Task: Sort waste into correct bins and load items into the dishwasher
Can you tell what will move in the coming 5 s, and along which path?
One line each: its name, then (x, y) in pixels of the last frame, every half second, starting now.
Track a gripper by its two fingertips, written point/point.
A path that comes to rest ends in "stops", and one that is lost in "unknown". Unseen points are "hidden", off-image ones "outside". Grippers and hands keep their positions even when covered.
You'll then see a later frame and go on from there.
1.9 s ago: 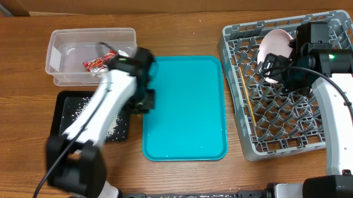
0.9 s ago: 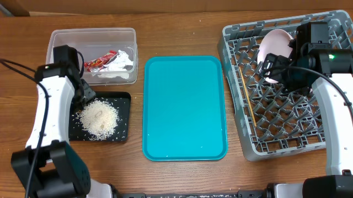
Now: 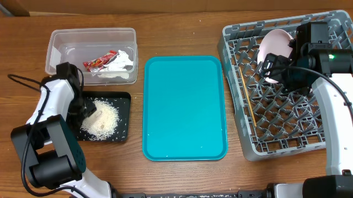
robot's left gripper: (76, 128)/(88, 117) (87, 99)/(111, 86) (95, 129)/(122, 117) (96, 121)/(125, 113) (81, 131)/(115, 125) (77, 135)/(112, 128) stops
robot's right gripper: (261, 74)/(290, 85) (239, 65)/(265, 70) (244, 83)/(272, 88) (251, 81)/(281, 86) (264, 97)/(300, 100) (262, 117)/(297, 120) (262, 117)/(297, 120) (263, 121)/(297, 124) (256, 115)/(289, 114) (253, 113)/(285, 110) (253, 114)/(283, 113)

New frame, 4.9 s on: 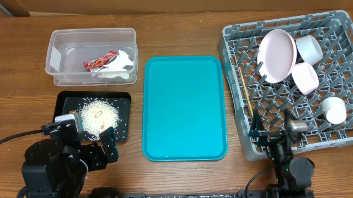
robot's left gripper: (78, 136)/(112, 129) (78, 137)/(112, 129) (78, 137)/(112, 129) (78, 137)/(112, 129) (89, 129)/(119, 123) (95, 120)/(123, 118) (93, 111)/(125, 112) (99, 116)/(128, 118) stops

